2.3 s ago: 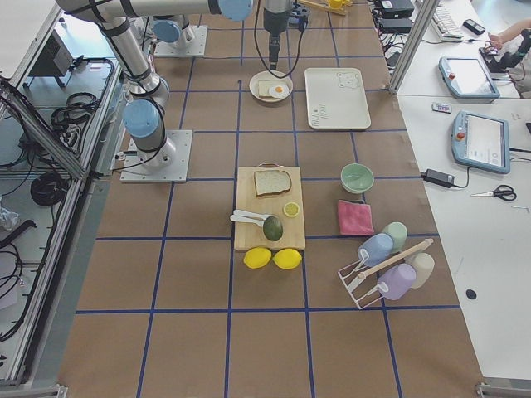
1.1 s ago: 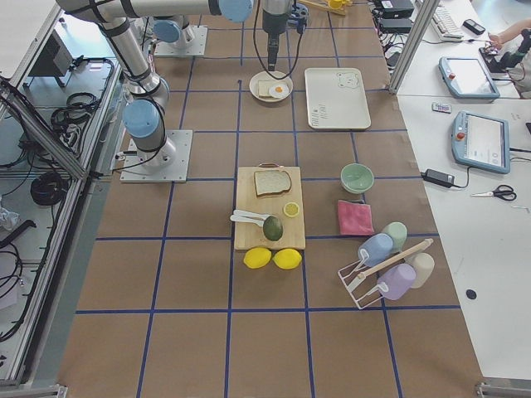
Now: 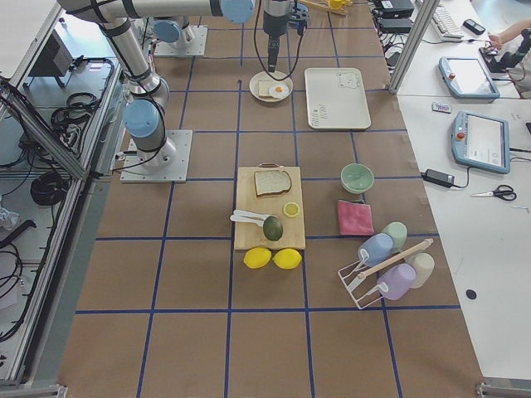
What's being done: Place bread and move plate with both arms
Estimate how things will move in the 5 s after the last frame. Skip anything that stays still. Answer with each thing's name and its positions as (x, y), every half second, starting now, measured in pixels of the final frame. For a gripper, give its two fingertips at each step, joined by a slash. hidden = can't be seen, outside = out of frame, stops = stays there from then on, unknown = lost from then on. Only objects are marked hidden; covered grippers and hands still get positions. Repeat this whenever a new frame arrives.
left gripper: (271, 72)/(271, 69) (271, 75)/(271, 72) (271, 78)/(271, 75) (271, 85)/(271, 81) (272, 102)/(272, 98) (273, 124)/(273, 119) (277, 152)/(277, 147) (278, 164)/(278, 159) (280, 174)/(280, 169) (280, 179)/(280, 175) (280, 181)/(280, 178)

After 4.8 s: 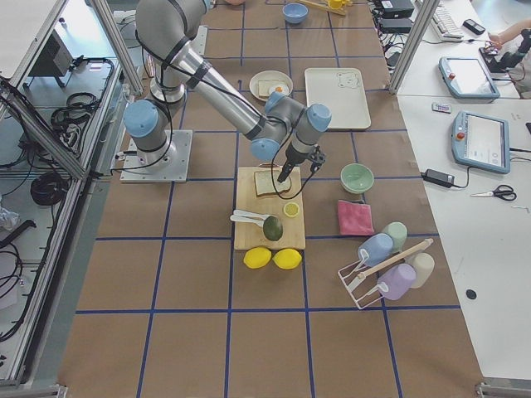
large bread slice: (272, 182) (271, 184) (270, 185) (270, 173) (275, 128) (278, 92) (277, 81) (275, 77) (273, 82) stops
left gripper: (280, 182)/(280, 178) (281, 179)/(280, 176) (282, 176)/(281, 173) (281, 161)/(280, 159) (288, 117)/(286, 114) (292, 81)/(291, 79) (290, 71)/(288, 69) stops

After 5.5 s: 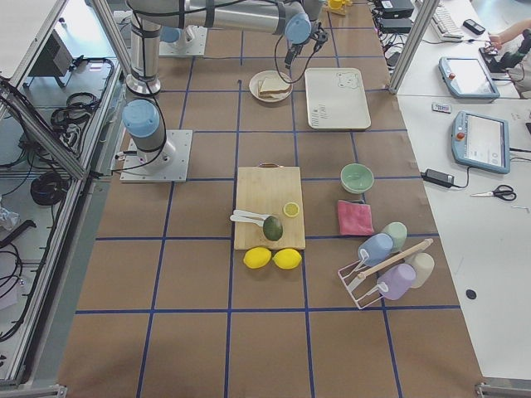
large bread slice: (274, 85) (274, 85) (274, 85) (274, 85) (275, 84) (277, 81) (284, 76) (291, 72) (303, 72) (318, 75) (329, 79)
round cream plate: (270, 86) (270, 86) (270, 86) (270, 86) (271, 86) (272, 85) (279, 81) (286, 76) (298, 76) (313, 79) (324, 83)
bread slice with fried egg: (272, 89) (272, 89) (272, 89) (272, 89) (272, 88) (273, 88) (280, 83) (287, 78) (299, 78) (314, 82) (324, 86)
left gripper: (288, 69)/(287, 64) (285, 69)/(284, 64) (283, 69)/(282, 65) (281, 72)/(280, 67) stops
right gripper: outside outside (269, 68)/(267, 63) (268, 72)/(266, 68) (268, 76)/(267, 72) (271, 74)/(270, 71) (276, 69)/(275, 67) (282, 64)/(281, 62) (293, 64)/(292, 61) (308, 67)/(307, 64) (319, 71)/(318, 68)

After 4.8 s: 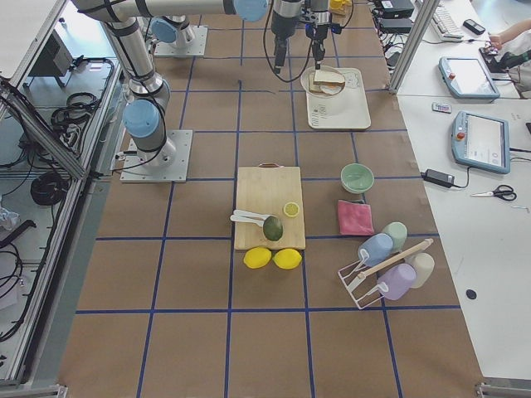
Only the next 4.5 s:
large bread slice: (329, 78) (331, 82) (333, 86) stops
round cream plate: (323, 81) (325, 86) (327, 90) (329, 92) stops
bread slice with fried egg: (324, 85) (326, 89) (329, 93) (331, 95) stops
right gripper: (318, 70)/(318, 66) (320, 74)/(320, 71) (322, 78)/(322, 75) (324, 79)/(323, 75) (326, 75)/(323, 71) (328, 73)/(323, 68) outside outside outside outside

